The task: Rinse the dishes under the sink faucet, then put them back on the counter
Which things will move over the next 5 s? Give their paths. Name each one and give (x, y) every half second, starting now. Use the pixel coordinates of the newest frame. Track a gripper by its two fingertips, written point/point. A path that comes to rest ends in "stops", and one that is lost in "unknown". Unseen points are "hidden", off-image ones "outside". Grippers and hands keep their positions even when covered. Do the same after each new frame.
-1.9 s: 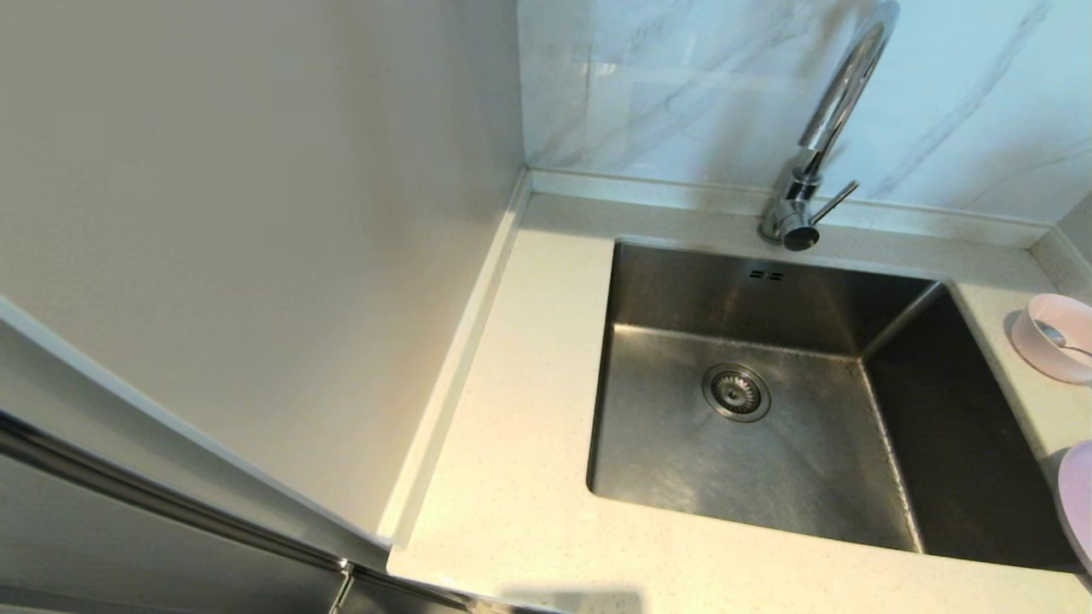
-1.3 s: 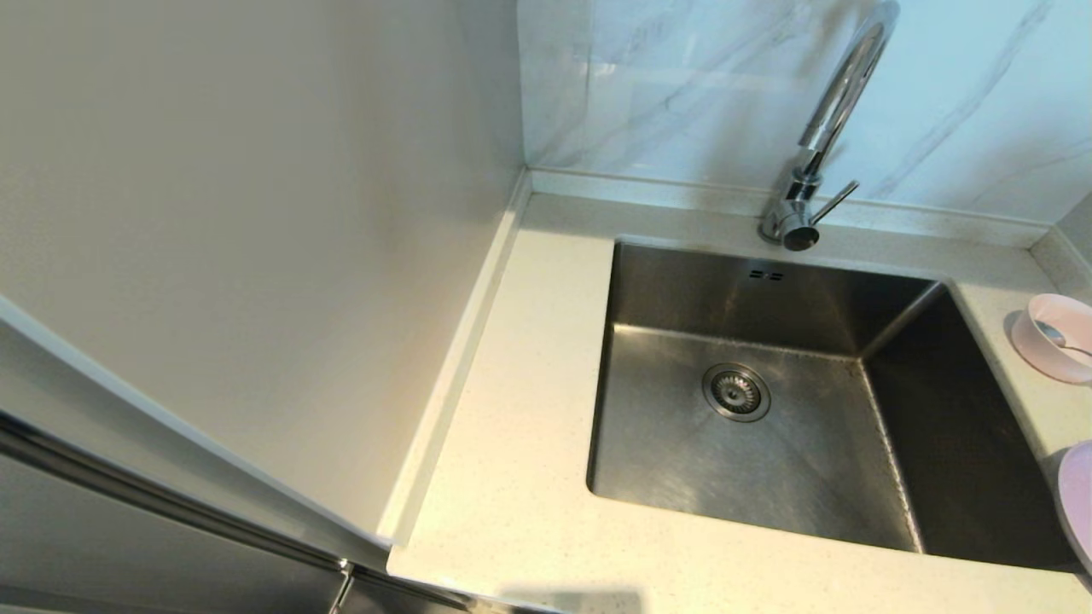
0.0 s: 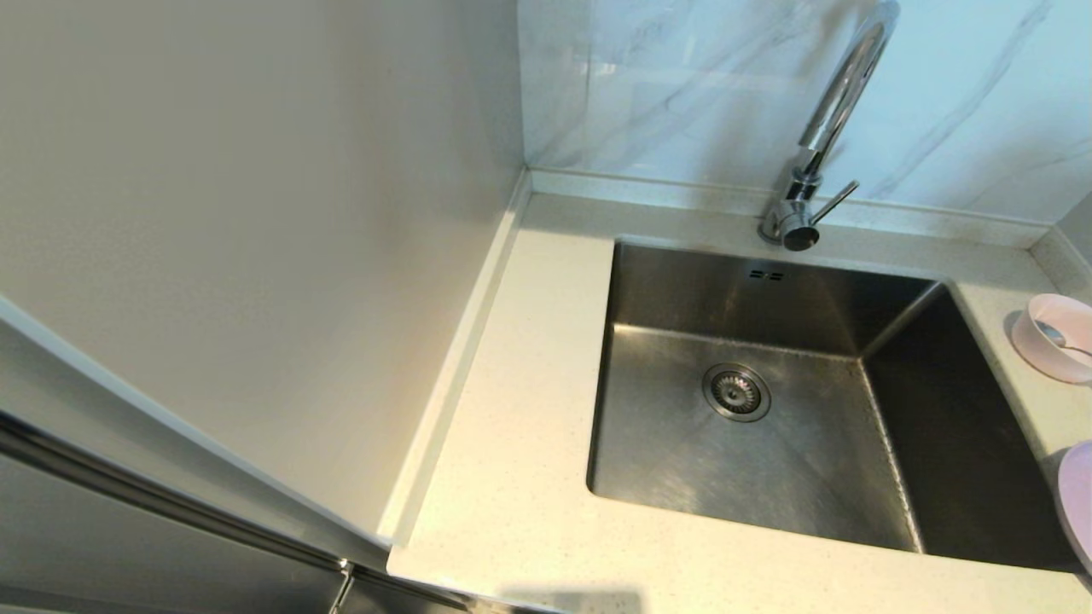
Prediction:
robot's right gripper: outside outside outside outside outside outside outside outside (1022, 93)/(1024, 94) (967, 123)/(968, 125) (927, 134)/(927, 136)

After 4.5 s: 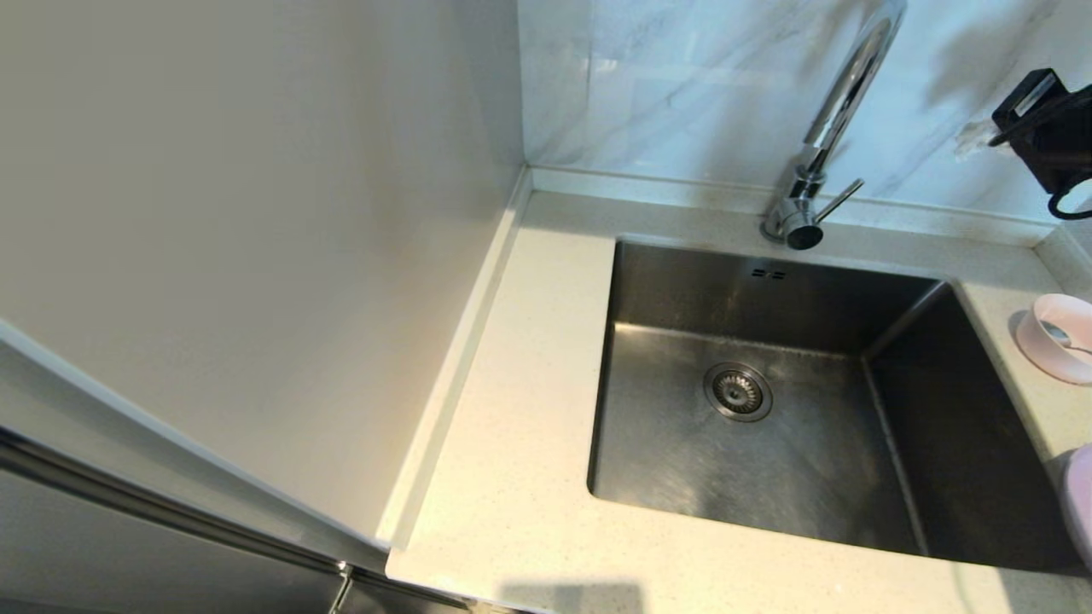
robot's right gripper: (969, 121)/(970, 123) (929, 134)/(930, 135) (890, 144)/(891, 145) (862, 151)/(863, 152) (857, 170)/(858, 171) (863, 181)/(864, 182) (929, 113)/(930, 114) (1071, 101)/(1073, 103) outside outside outside

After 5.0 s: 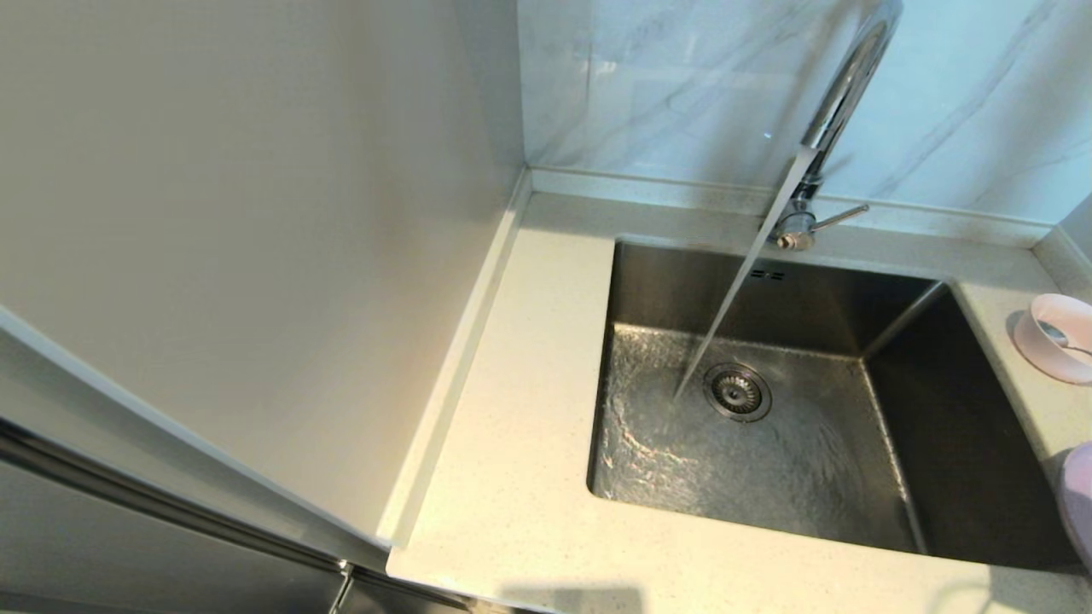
robot's right gripper: outside outside outside outside (1068, 475)/outside (1047, 477)/outside (1025, 479)/outside (1024, 487)/outside (1036, 492)/outside (1072, 513)/(1075, 514) (1076, 536)/(1079, 536)

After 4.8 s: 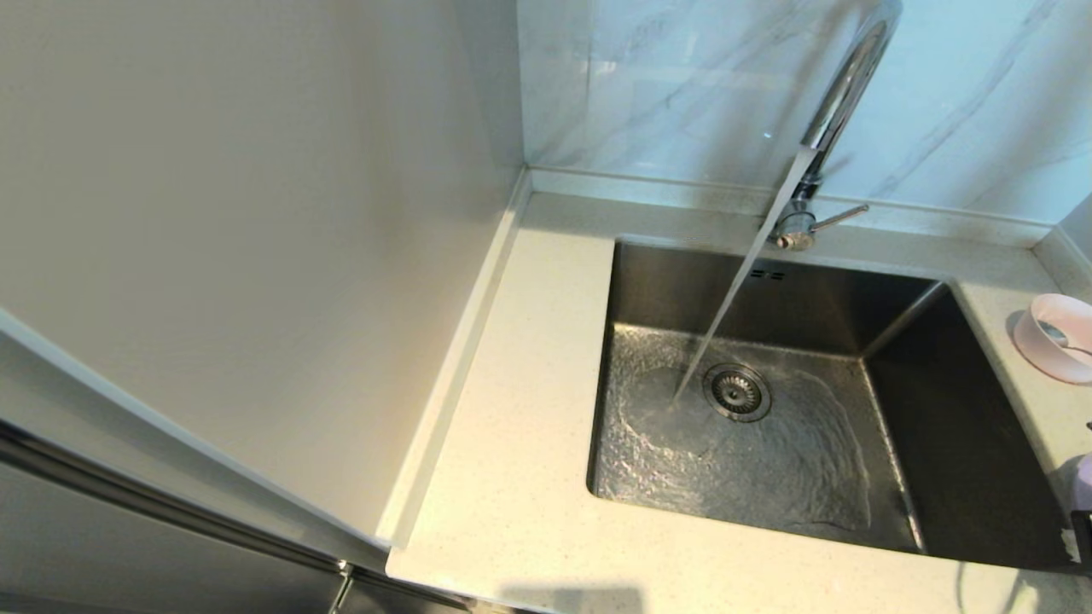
purple plate: (1087, 503) (1072, 506) (1025, 487) (951, 451) (848, 401) (802, 361) (764, 324) (800, 317) (845, 320) (886, 317) (936, 324)
robot's right gripper: (1077, 526)/(1080, 526) (1059, 527)/(1061, 527) (1014, 471)/(1015, 470) (964, 447)/(965, 445) (870, 419)/(870, 417) (776, 347)/(777, 345) (747, 301)/(748, 300) (764, 290)/(766, 290) (834, 278)/(835, 278) (870, 260)/(871, 261) (963, 222)/(964, 224)

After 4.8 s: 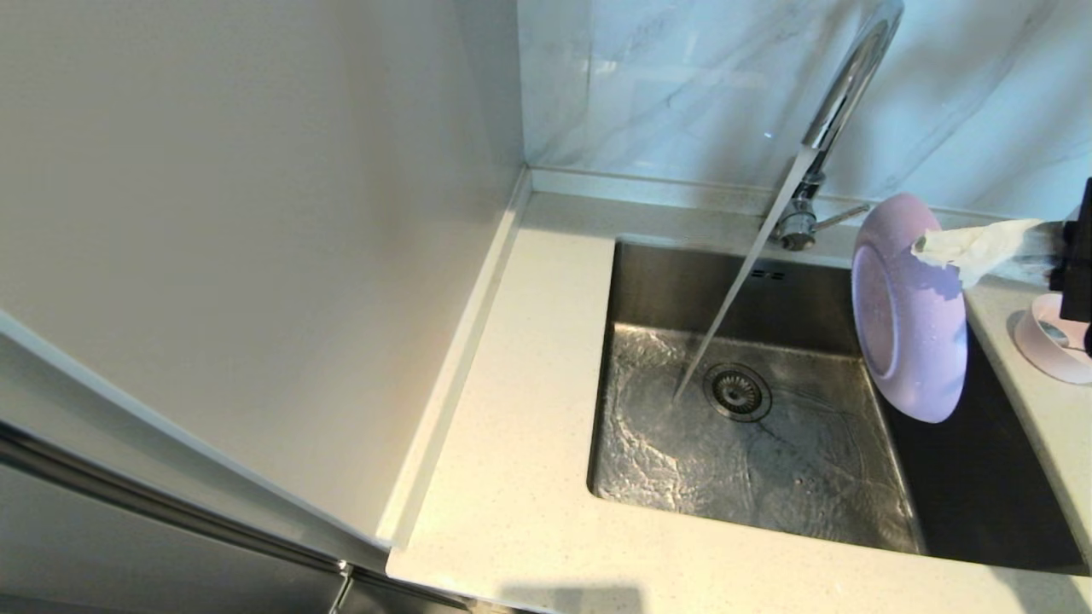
purple plate: (909, 309) (976, 348) (1042, 387) (1078, 434) (1088, 460) (1086, 476) (1087, 489) (1088, 500) (1084, 512) (1079, 526) (1077, 532)
robot's right gripper: (916, 224)/(916, 225) (999, 229)/(1000, 231) (1030, 358)/(1032, 357) outside outside outside outside outside (1084, 528)/outside (1064, 511)/outside (1062, 391)/outside

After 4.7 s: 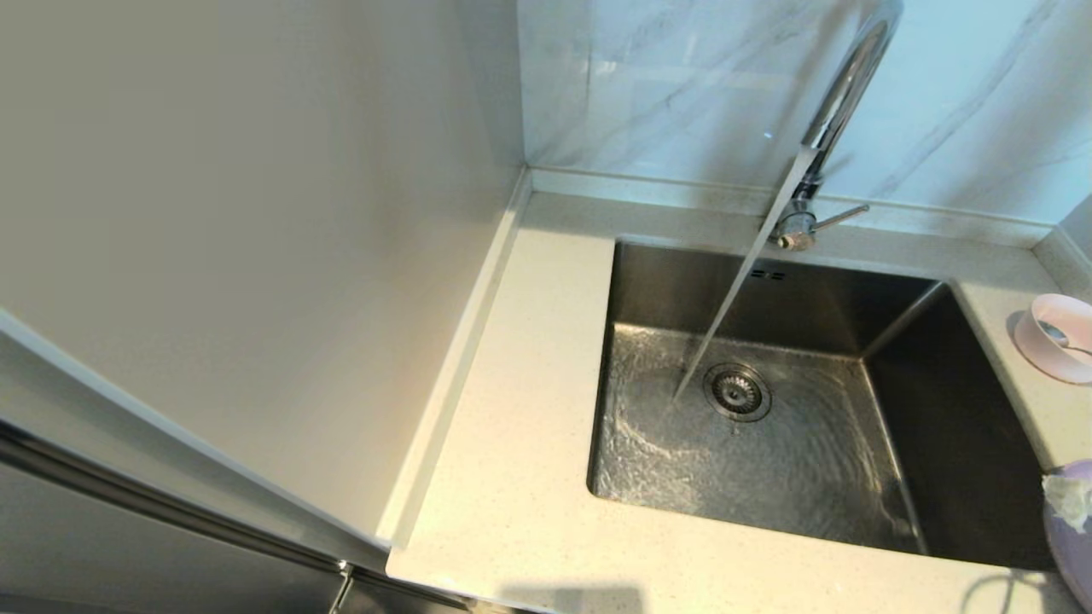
robot's right gripper: (1055, 467)/outside (1086, 347)/outside outside outside outside outside outside outside outside outside outside

